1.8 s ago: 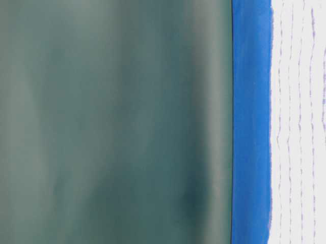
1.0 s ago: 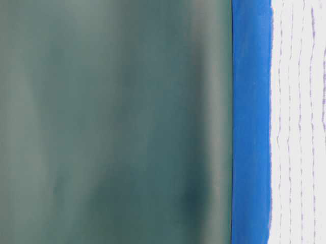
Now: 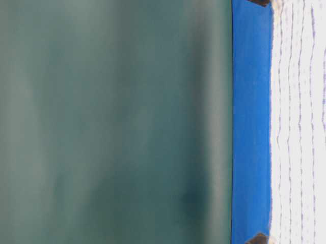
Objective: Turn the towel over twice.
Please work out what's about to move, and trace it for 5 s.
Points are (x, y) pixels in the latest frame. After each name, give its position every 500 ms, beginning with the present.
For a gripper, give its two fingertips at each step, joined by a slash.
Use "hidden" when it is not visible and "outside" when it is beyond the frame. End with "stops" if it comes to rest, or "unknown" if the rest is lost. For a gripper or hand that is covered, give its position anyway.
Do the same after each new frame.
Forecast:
white towel with blue stripes: (303, 122) (303, 122) (301, 122) (270, 121) (201, 119) (210, 119) (244, 120) (278, 121) (295, 121) stops
left gripper: (263, 234)/(267, 243) (271, 233)/(274, 238) (271, 236)/(273, 240) (202, 229)/(204, 233) (114, 220)/(116, 224) outside outside outside outside outside outside
right gripper: (265, 6)/(269, 1) (272, 9)/(276, 5) (268, 9)/(272, 6) (205, 10)/(208, 6) (123, 8)/(126, 5) outside outside outside outside outside outside

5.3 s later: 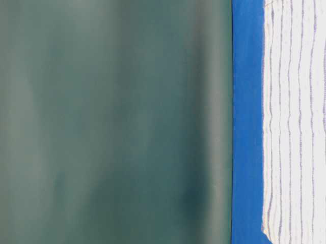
white towel with blue stripes: (297, 121) (297, 121) (297, 121) (297, 121) (297, 121) (297, 121) (297, 121) (297, 121) (254, 121) (201, 120) (186, 116)
left gripper: outside outside outside outside outside (249, 222)/(254, 227) (265, 224)/(269, 229) (265, 223)/(269, 228) (199, 221)/(203, 225) (116, 219)/(120, 222) (93, 219)/(96, 223)
right gripper: outside outside outside outside outside (246, 6)/(249, 3) (266, 12)/(269, 7) (266, 10)/(269, 6) (204, 9)/(207, 5) (127, 8)/(130, 5) (89, 6)/(92, 3)

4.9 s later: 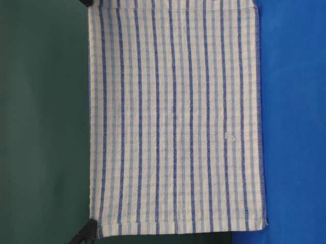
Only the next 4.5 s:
white towel with blue stripes: (176, 116) (222, 118) (268, 121) (292, 122) (301, 122) stops

